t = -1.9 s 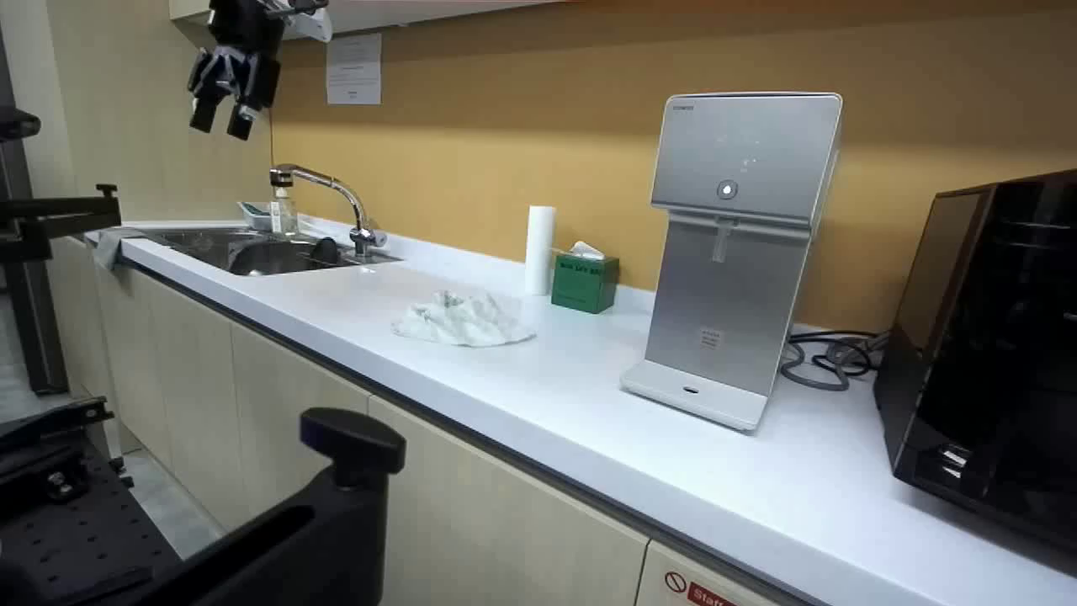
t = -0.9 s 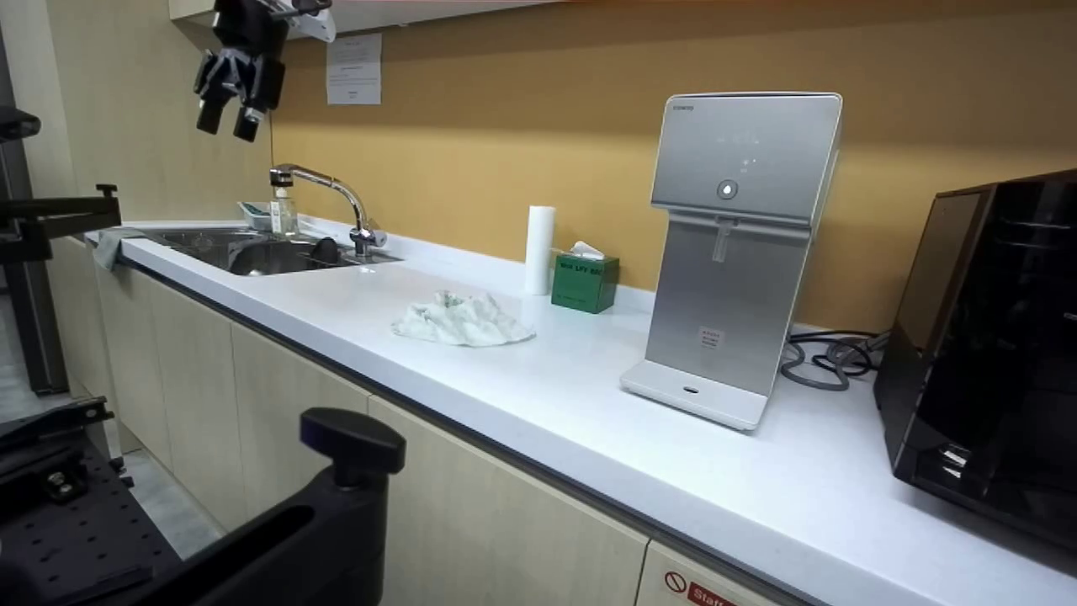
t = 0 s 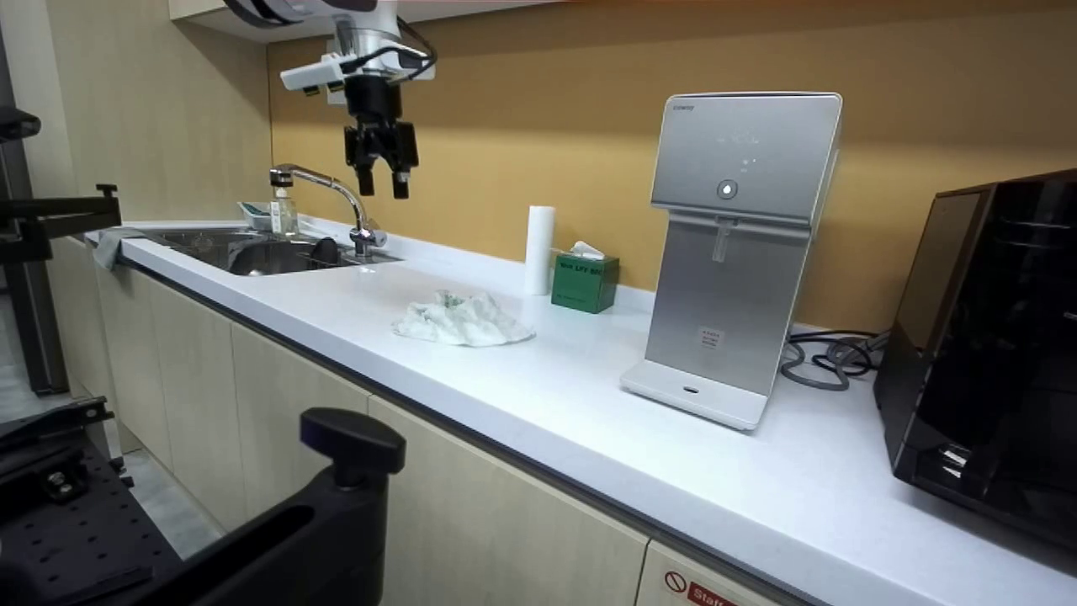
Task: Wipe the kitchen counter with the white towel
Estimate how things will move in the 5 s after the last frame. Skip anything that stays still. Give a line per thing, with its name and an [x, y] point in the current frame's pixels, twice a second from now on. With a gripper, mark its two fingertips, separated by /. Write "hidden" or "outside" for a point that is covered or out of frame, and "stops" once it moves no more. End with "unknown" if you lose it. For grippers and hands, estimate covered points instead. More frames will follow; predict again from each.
white towel: [463, 322] [463, 322] [463, 322] [463, 322] [463, 322] [459, 320] [451, 317] [453, 317] [459, 319] [490, 329] [525, 342]
gripper: [402, 197]/[369, 195] [430, 245]/[399, 239] [443, 274]/[413, 266] [450, 298]/[420, 289] [463, 310]/[435, 301] [455, 319]/[443, 313] [441, 314]/[440, 314] [442, 314]/[440, 313] [455, 319]/[454, 318] [503, 330]/[502, 329] [547, 346]/[547, 345]

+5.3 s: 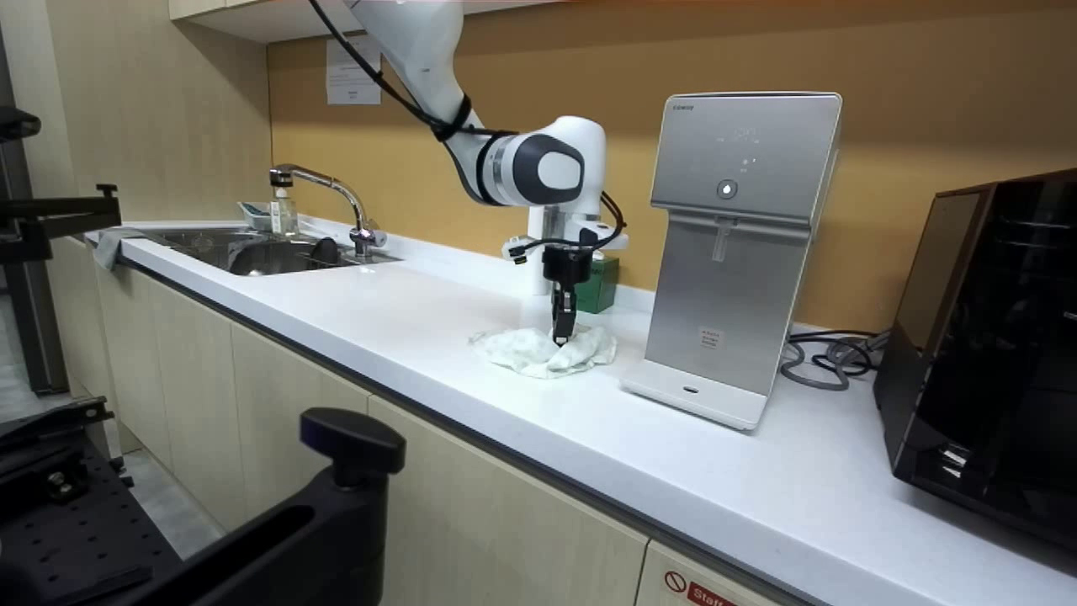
white towel: [545, 350] [535, 348] [525, 347] [504, 340] [442, 319] [404, 311] [409, 311] [446, 307] [481, 306] [534, 316] [585, 329]
gripper: [562, 356]/[561, 355] [568, 366]/[568, 365] [557, 361]/[558, 360] [498, 338]/[498, 337] [422, 318]/[422, 318] [389, 313]/[388, 312] [399, 313]/[398, 313] [457, 311]/[456, 311] [488, 309]/[487, 309] [549, 319]/[548, 318] [609, 338]/[609, 338]

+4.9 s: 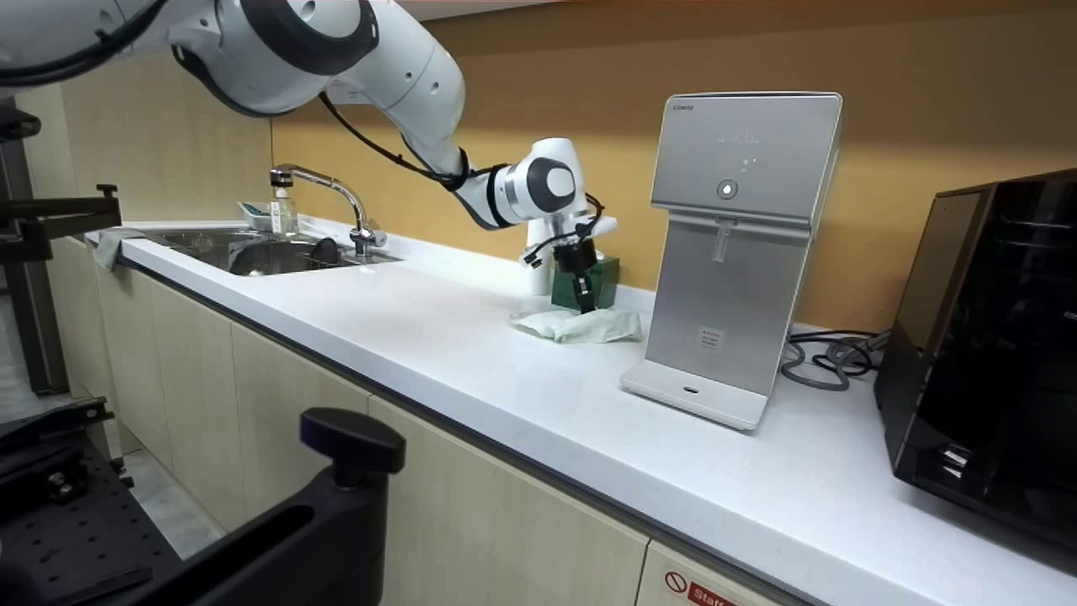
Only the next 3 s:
white towel: [579, 325] [600, 340] [582, 347] [532, 340] [481, 333] [469, 331] [471, 330]
gripper: [593, 332]/[593, 332] [628, 350]/[628, 350] [596, 356]/[596, 355] [515, 346]/[514, 346] [475, 335]/[474, 334] [476, 333]/[468, 329] [489, 311]/[473, 303]

